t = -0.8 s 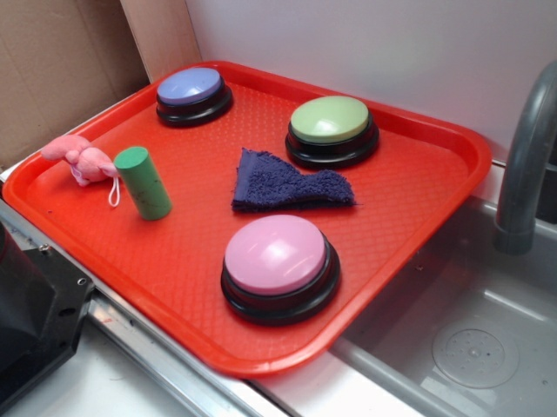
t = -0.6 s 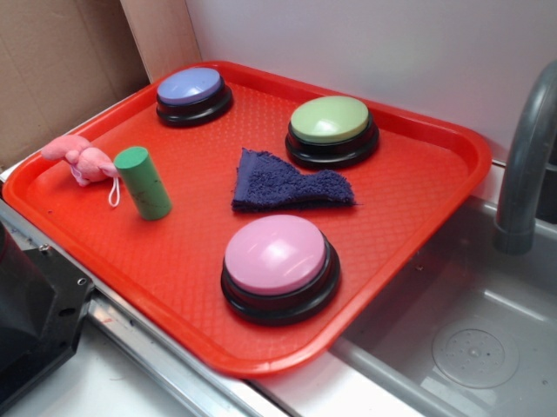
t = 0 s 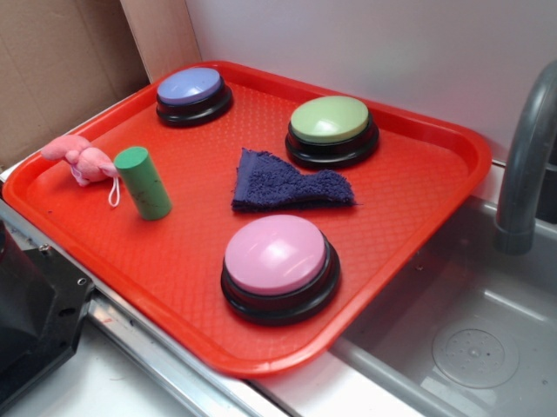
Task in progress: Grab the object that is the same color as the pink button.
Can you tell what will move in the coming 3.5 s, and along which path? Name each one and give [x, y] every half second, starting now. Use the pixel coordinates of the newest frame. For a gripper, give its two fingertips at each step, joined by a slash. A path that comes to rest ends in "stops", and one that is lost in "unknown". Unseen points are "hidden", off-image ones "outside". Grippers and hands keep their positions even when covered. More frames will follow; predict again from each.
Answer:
pink plush bunny: [82, 160] [82, 160] [82, 160] [82, 160] [82, 160] [73, 126] [59, 69] [47, 24]
black robot gripper: outside outside [37, 139]/[68, 87] [30, 154]/[73, 98] [44, 174]/[84, 128] [62, 151]/[81, 116] [61, 104]/[66, 66] [60, 67]/[54, 26]

